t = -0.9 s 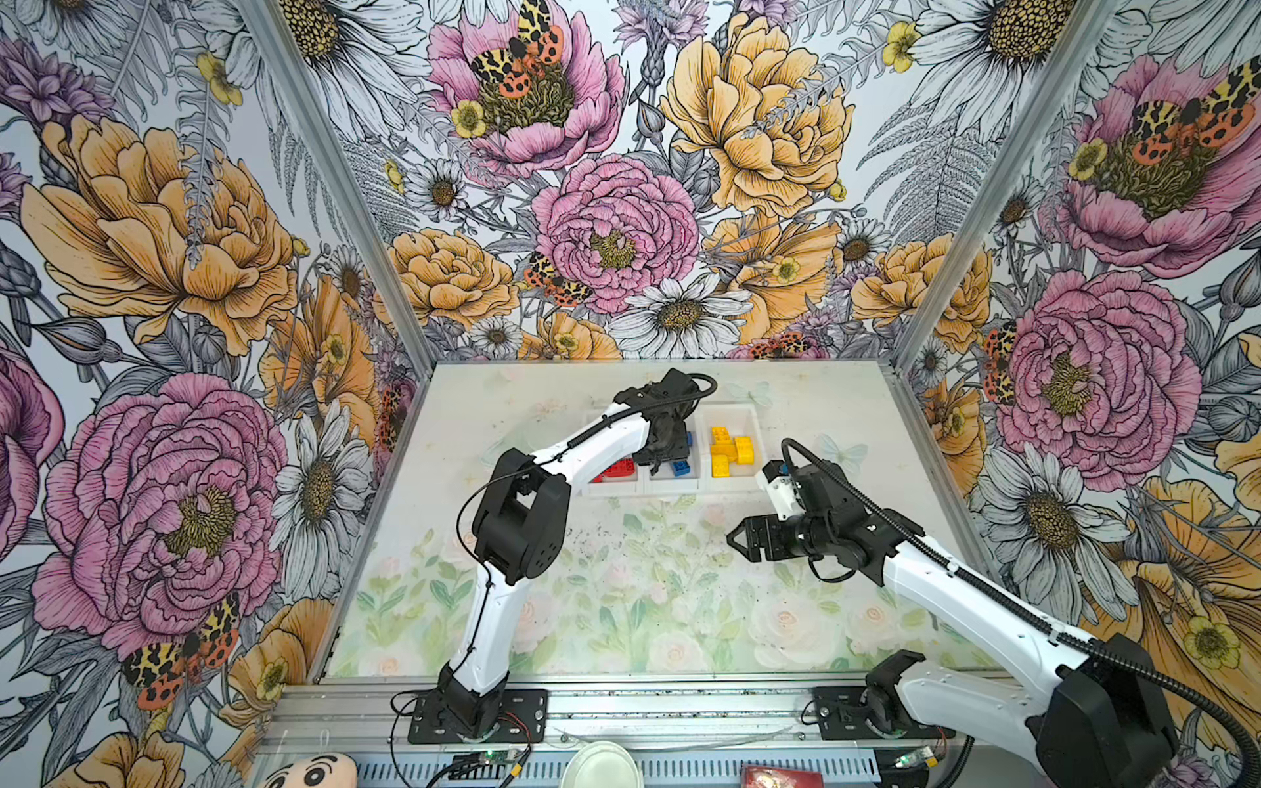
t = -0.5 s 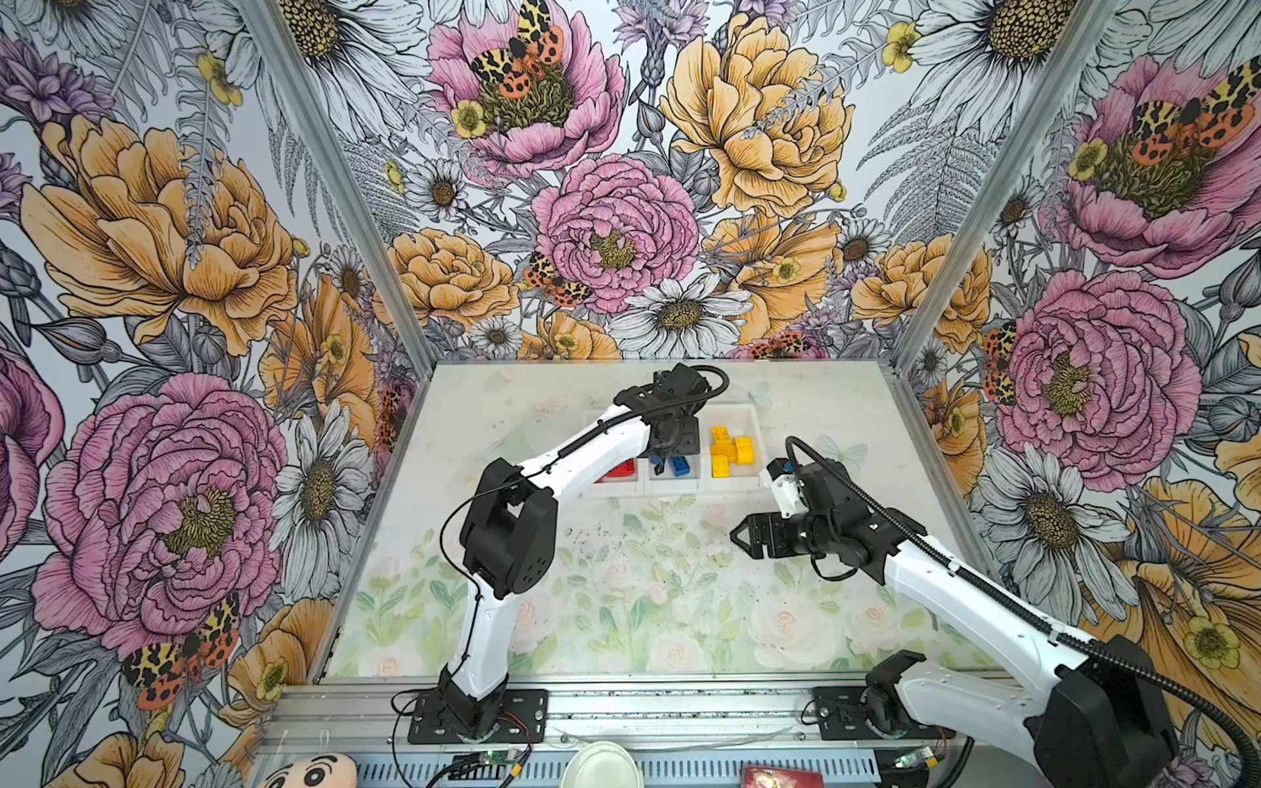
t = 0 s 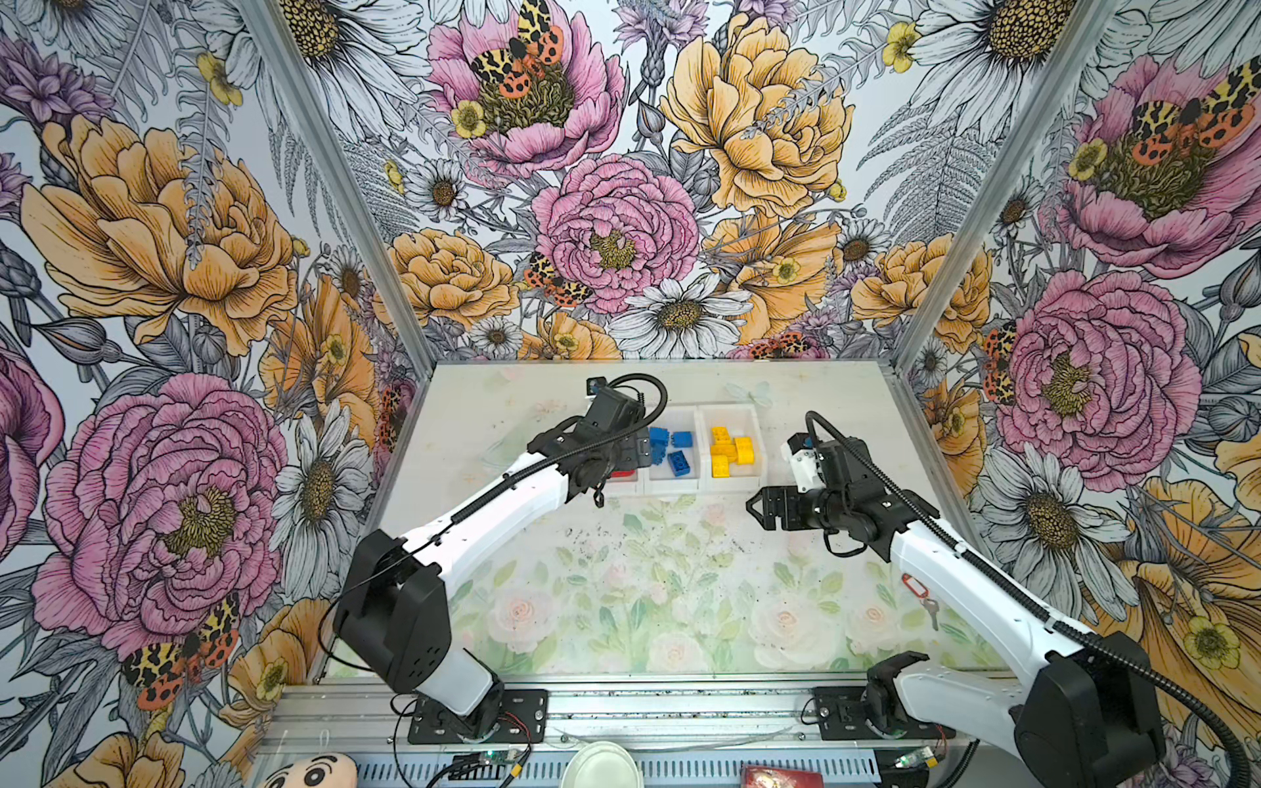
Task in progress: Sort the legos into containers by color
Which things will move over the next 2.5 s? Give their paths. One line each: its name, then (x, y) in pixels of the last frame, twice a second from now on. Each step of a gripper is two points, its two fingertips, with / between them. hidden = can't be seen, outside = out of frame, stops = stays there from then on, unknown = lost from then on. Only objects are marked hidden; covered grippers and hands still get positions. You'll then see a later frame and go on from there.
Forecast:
left gripper: (599, 496)/(634, 469) (536, 483)/(562, 467) (498, 466)/(525, 453) (485, 463)/(517, 453) stops
right gripper: (747, 504)/(764, 528) (794, 463)/(802, 491) (822, 463)/(818, 493) (822, 453)/(818, 484) (818, 455)/(812, 488) (818, 459)/(811, 492)

